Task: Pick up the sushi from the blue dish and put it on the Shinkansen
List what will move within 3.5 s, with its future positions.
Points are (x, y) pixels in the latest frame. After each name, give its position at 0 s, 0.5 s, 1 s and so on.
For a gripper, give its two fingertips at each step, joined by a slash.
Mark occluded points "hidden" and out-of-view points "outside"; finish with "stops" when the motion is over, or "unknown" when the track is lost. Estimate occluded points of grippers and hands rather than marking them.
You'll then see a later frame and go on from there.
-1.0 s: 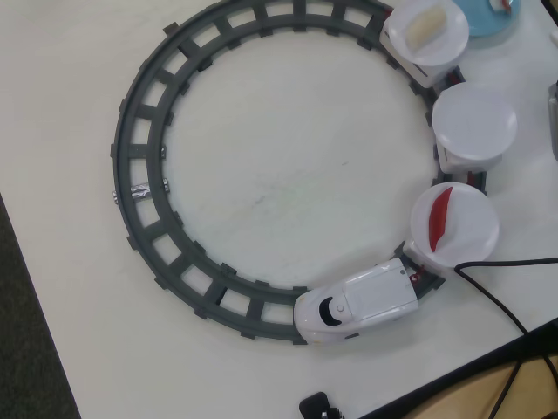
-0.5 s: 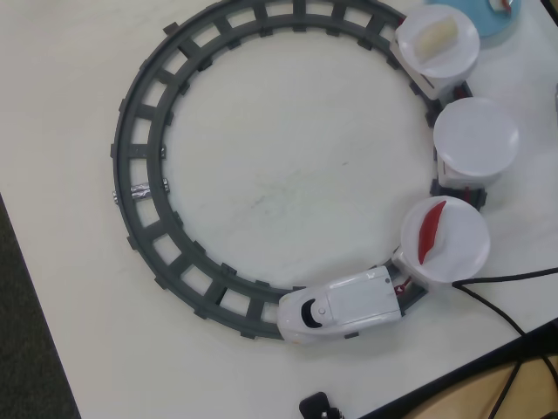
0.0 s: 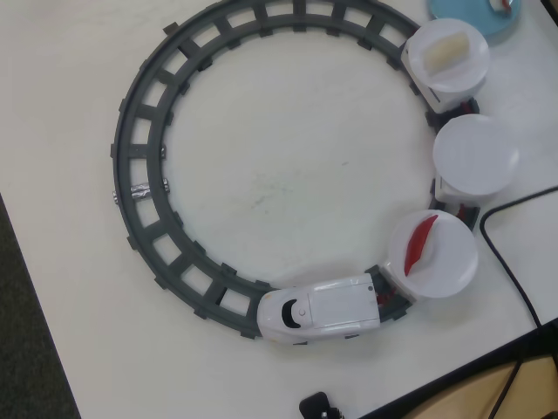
red and white octopus sushi: (500, 2) (500, 2) hidden hidden (519, 181) (477, 223) (435, 266) (430, 269)
white toy Shinkansen locomotive: (319, 310) (300, 311) (281, 311) (263, 309) (247, 305) (231, 298) (216, 291) (205, 283)
train car with white plate: (432, 255) (419, 268) (404, 279) (388, 288) (371, 296) (354, 302) (338, 308) (323, 310)
train car with white plate: (475, 158) (473, 175) (468, 191) (463, 206) (456, 221) (446, 236) (436, 250) (426, 261)
train car with white plate: (446, 62) (455, 75) (462, 90) (469, 105) (473, 121) (475, 137) (476, 153) (475, 165)
red tuna sushi: (421, 245) (409, 257) (395, 268) (380, 276) (364, 282) (348, 288) (333, 292) (318, 294)
pale yellow sushi: (446, 52) (455, 65) (462, 80) (469, 95) (473, 111) (475, 128) (477, 144) (476, 157)
white robot gripper: outside outside outside outside (514, 168)/(507, 202) (474, 209)/(471, 243) (435, 247)/(437, 285) (442, 236)/(444, 290)

